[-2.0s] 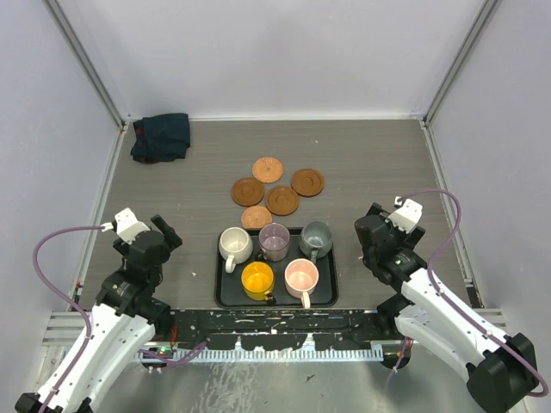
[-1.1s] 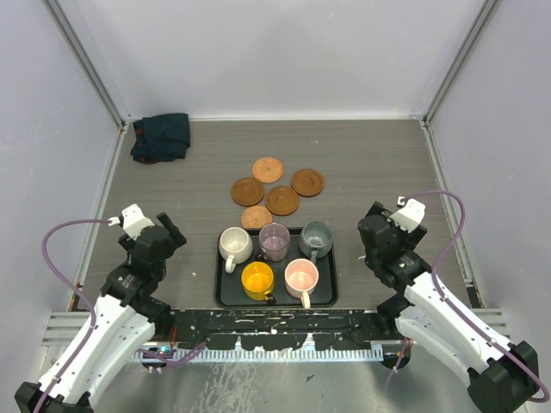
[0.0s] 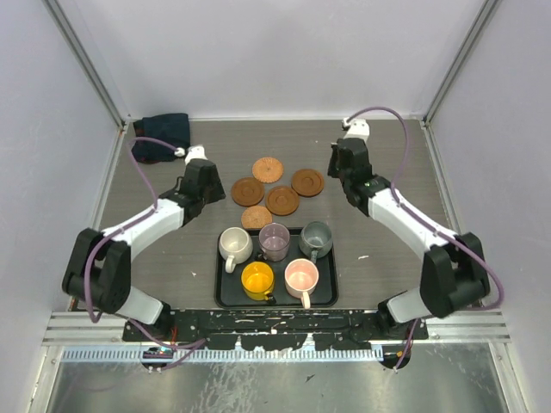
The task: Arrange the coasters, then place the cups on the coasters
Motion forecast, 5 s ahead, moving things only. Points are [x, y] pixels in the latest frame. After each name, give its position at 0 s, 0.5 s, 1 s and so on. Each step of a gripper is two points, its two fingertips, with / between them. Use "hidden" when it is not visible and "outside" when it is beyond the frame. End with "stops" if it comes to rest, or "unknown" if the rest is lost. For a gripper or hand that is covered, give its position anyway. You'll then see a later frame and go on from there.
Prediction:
woven orange coaster: [268, 169] [268, 169] [268, 170] [269, 169] [283, 163] [320, 153] [338, 161] [343, 167] [345, 168] hidden [345, 168]
brown wooden coaster: [247, 192] [247, 192] [247, 192] [246, 190] [243, 184] [244, 174] [247, 170] [250, 166] stops
robot's left gripper: [211, 191]/[221, 189] [242, 181]/[243, 181] [250, 185]/[250, 184] [248, 187]/[248, 187] [241, 178]/[242, 178] [244, 170]/[247, 170] [248, 166]/[257, 165] [254, 162]/[265, 160] [252, 153]/[263, 150] [250, 167]/[258, 167] [261, 187]/[266, 187]
robot's right gripper: [334, 160]/[334, 160] [290, 153]/[290, 153] [267, 165]/[267, 165] [266, 175]/[266, 175] [281, 165]/[281, 165] [322, 154]/[322, 154] [342, 170]/[342, 170] [345, 171]/[345, 171] [339, 139]/[339, 139] [311, 167]/[311, 167] [308, 186]/[308, 186]

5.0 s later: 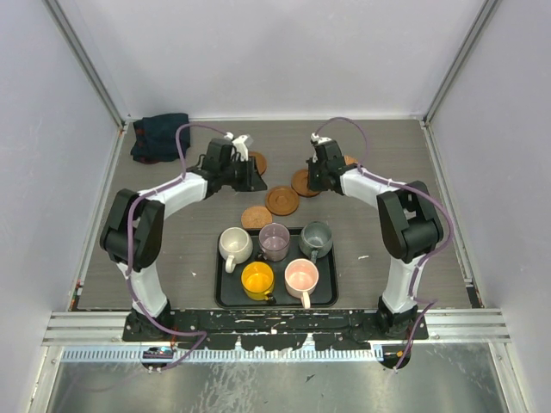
brown wooden coaster: [307, 182] [308, 183] [305, 174] stops
robot's left gripper: [262, 187]/[267, 187] [263, 202]/[271, 202] [260, 200]/[268, 201] [257, 198]/[266, 199] [254, 207]/[256, 207] [252, 221]/[253, 221] [257, 221]/[258, 221] [259, 217]/[260, 218] [257, 215]/[258, 215] stops
robot's right gripper: [308, 187]/[308, 187] [301, 182]/[301, 182] [301, 169]/[301, 169] [299, 165]/[299, 165] [296, 162]/[296, 162] [283, 187]/[283, 187] [284, 197]/[284, 197] [285, 203]/[285, 203] [286, 200]/[286, 200] [287, 193]/[287, 193] [285, 195]/[285, 195]

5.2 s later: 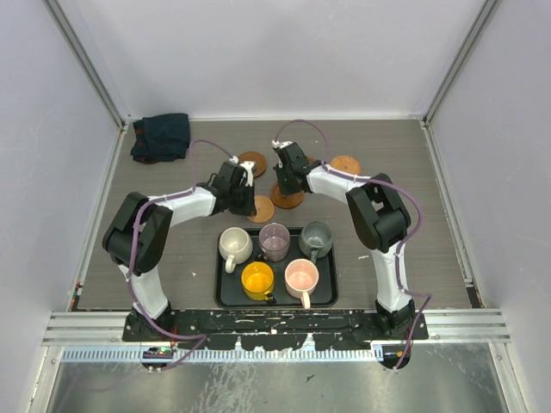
brown wooden coaster: [287, 194] [276, 185] [278, 175] [280, 169] stops
woven orange coaster: [259, 208] [238, 198] [223, 182] [213, 172] stops
robot's left gripper: [253, 212]/[255, 212] [233, 201]/[235, 201] [217, 184]/[219, 184] [208, 175]/[210, 175] [208, 171]/[211, 169] [206, 161]/[211, 160] [205, 171]/[210, 169] stops
robot's right gripper: [283, 192]/[283, 192] [272, 183]/[272, 183] [279, 173]/[279, 173] [282, 165]/[282, 165] [280, 161]/[280, 161] [263, 161]/[263, 161] [250, 159]/[250, 159] [247, 166]/[247, 166] [243, 169]/[243, 169] [244, 171]/[244, 171] [242, 161]/[247, 158]

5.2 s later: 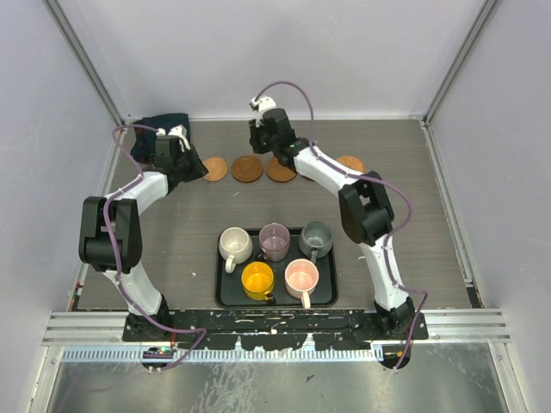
robot's right gripper: [252, 142]/[256, 140] [326, 140]/[326, 140] [316, 158]/[316, 158] [313, 165]/[313, 165] [312, 168]/[312, 168] [313, 167]/[313, 167] [317, 169]/[317, 169] [318, 169]/[318, 169] [319, 170]/[319, 170] [318, 168]/[318, 168] [330, 137]/[331, 137]

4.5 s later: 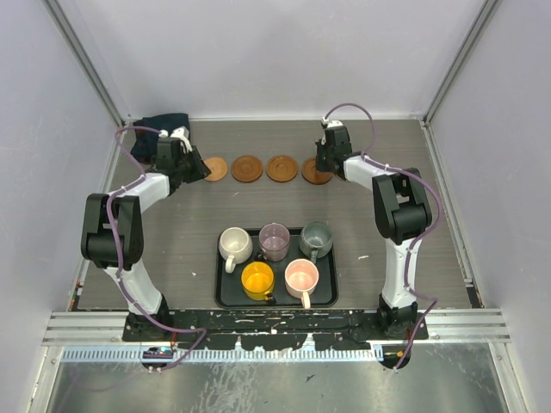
robot's left gripper: [204, 172]/[209, 171] [205, 170]/[210, 168] [208, 174]/[213, 173] [209, 175]/[214, 173] [209, 175]/[214, 174] [209, 175]/[214, 174] [209, 174]/[214, 173] [208, 189]/[213, 187] [212, 219]/[217, 217] [211, 225]/[217, 224] [217, 225]/[223, 224]
robot's right gripper: [317, 165]/[317, 165] [335, 138]/[335, 138] [344, 160]/[344, 160] [344, 170]/[344, 170] [349, 172]/[349, 172] [351, 173]/[351, 173] [347, 161]/[349, 161] [337, 179]/[340, 180] [321, 195]/[323, 196] [316, 213]/[318, 214] [318, 220]/[319, 220]

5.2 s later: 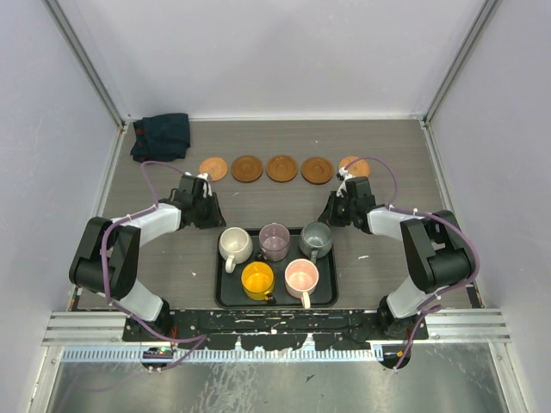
robot's left gripper: [219, 225]/[225, 223] [221, 224]/[227, 223] [204, 186]/[218, 183] [178, 189]/[202, 184] [172, 208]/[196, 202] [164, 230]/[188, 223] [173, 241]/[196, 235] [181, 243]/[206, 240] [183, 242]/[208, 238] stops
robot's right gripper: [319, 220]/[320, 220] [324, 218]/[325, 218] [345, 171]/[356, 172] [362, 172]/[389, 180] [371, 181]/[398, 191] [366, 207]/[391, 216] [344, 224]/[365, 229] [320, 245]/[341, 247] [308, 251]/[329, 253] [311, 256]/[333, 258] [323, 259]/[346, 261]

